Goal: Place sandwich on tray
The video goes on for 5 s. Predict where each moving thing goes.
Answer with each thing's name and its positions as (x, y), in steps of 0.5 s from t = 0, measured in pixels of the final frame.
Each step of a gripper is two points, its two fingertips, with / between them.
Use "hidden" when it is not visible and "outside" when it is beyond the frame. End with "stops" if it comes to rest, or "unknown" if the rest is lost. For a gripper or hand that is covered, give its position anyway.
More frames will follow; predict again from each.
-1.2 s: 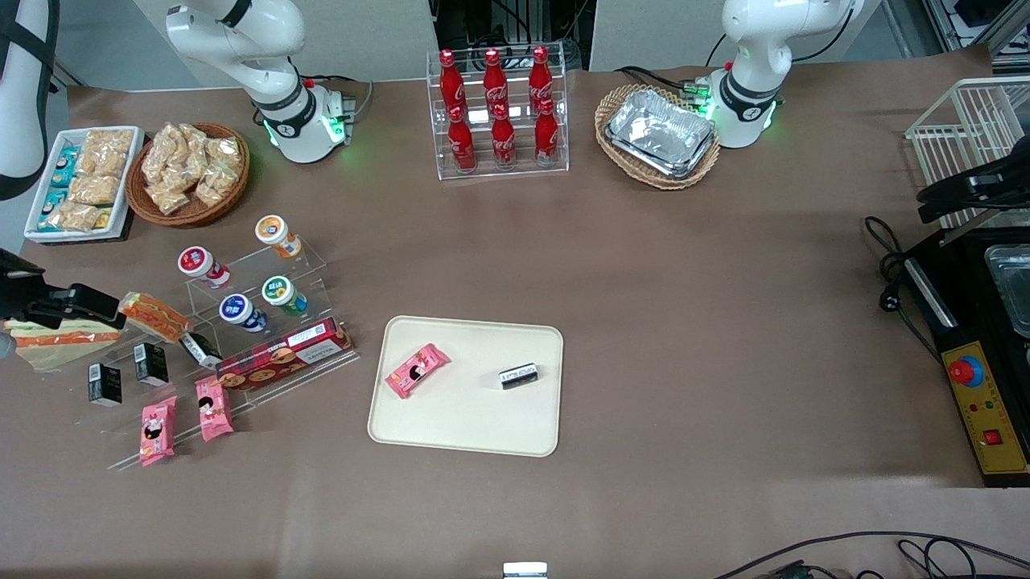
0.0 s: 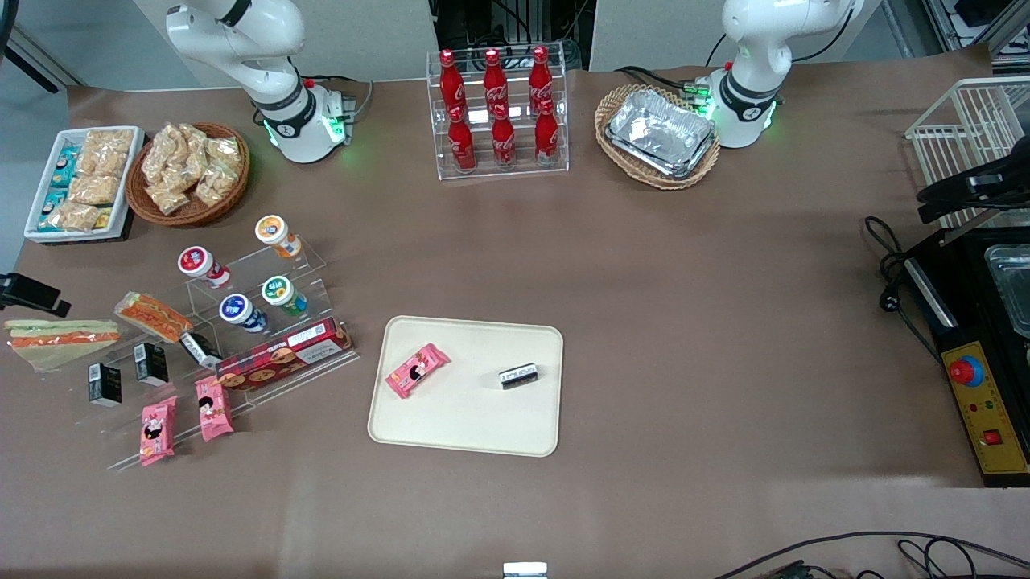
wrapped triangular sandwich: (63, 343) (63, 343) (63, 343) (63, 343) (63, 343) (63, 343) (63, 343) (63, 343) (61, 345) (28, 347) (87, 361)
black two-finger gripper: (68, 312)/(61, 296) (32, 299)/(20, 287) (23, 303)/(12, 293) (8, 312)/(0, 306) outside (8, 357)/(0, 323) (21, 358)/(10, 322) (36, 360)/(21, 321) (42, 357)/(25, 328) outside outside

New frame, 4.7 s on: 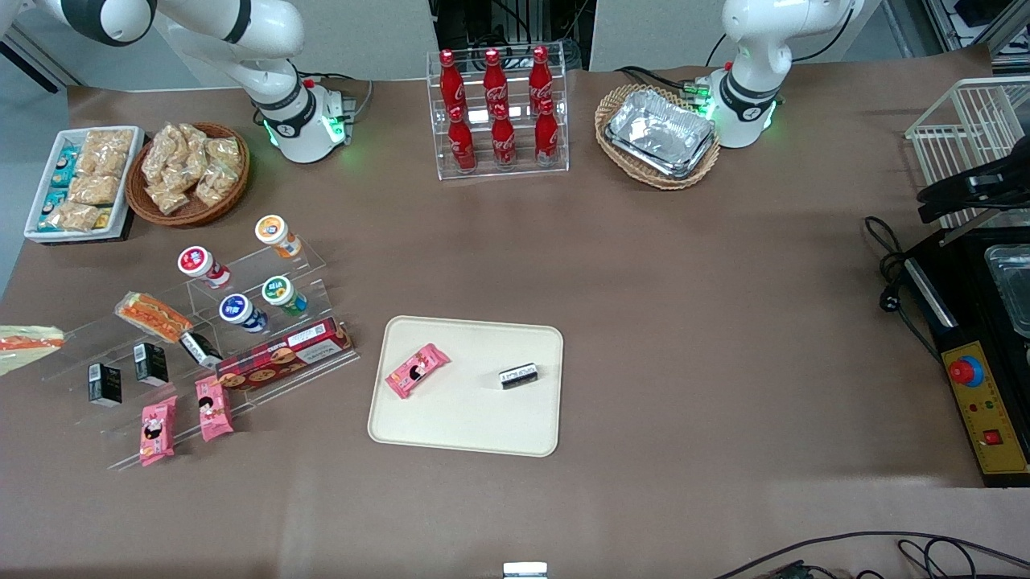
wrapped triangular sandwich: (11, 347) (131, 369) (263, 382) (387, 377) (464, 377) (475, 382) (453, 402) (458, 407) stops
black two-finger gripper: outside outside (235, 395)/(228, 369) (362, 393)/(358, 371) (443, 391)/(441, 371) (452, 397)/(451, 375) (429, 415)/(429, 392) (431, 422)/(430, 397) (417, 428)/(414, 404) (391, 421)/(384, 401) (305, 367)/(299, 354)

